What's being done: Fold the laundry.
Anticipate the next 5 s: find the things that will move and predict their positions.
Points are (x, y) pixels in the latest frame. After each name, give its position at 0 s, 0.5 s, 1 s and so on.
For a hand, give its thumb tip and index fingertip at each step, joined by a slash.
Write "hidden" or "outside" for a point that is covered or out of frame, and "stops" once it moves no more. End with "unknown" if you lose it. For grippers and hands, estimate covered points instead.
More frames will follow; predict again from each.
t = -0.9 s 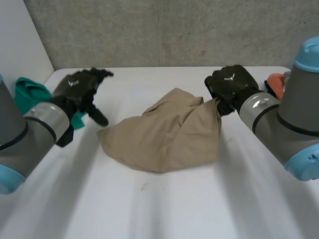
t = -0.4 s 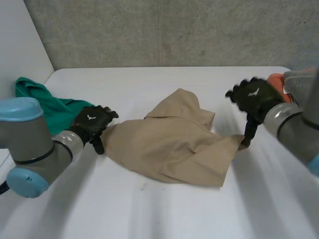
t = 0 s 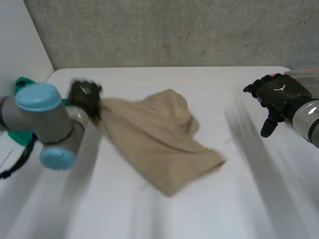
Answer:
khaki shorts: (159, 138) (119, 124) (137, 142) (139, 118) (141, 94) (144, 82) (155, 118) (156, 120) (155, 114) (167, 134) (169, 22)
left black-gloved robot hand: (99, 118)/(101, 102) (164, 124)/(178, 103) (108, 130)/(126, 82) (75, 93)/(88, 57) (42, 55)/(50, 32) (27, 38)/(32, 21) (89, 106)/(98, 66) (102, 124)/(110, 92) (102, 129)/(109, 115) (102, 99)/(107, 90) outside
right black-gloved robot hand: (264, 135)/(244, 90) (256, 140)/(237, 96) (221, 152)/(197, 109) (229, 105)/(212, 74) (237, 58)/(227, 39) (240, 35)/(234, 22) (224, 111)/(207, 79) (221, 127)/(204, 98) (222, 128)/(206, 109) (239, 119)/(227, 108) outside

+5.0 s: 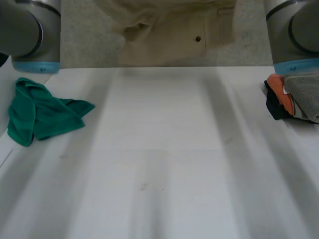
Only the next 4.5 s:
khaki shorts: (169, 22) (172, 104) (177, 142) (179, 164) (177, 159) (173, 157) (171, 157) stops
left black-gloved robot hand: outside (120, 134)/(128, 119) (114, 149)/(138, 119) (126, 140)/(150, 112) (126, 123)/(138, 110) (112, 127)/(125, 103) (115, 130)/(125, 109) (102, 132)/(111, 119) (99, 188)/(117, 152) (105, 215)/(122, 182)
right black-gloved robot hand: outside (218, 123)/(206, 105) (240, 169)/(217, 150) (251, 194)/(221, 174) (248, 188)/(220, 167) (246, 183)/(218, 162) (245, 183)/(217, 161) (243, 184)/(216, 162) (240, 174)/(216, 154) (244, 173)/(220, 150)

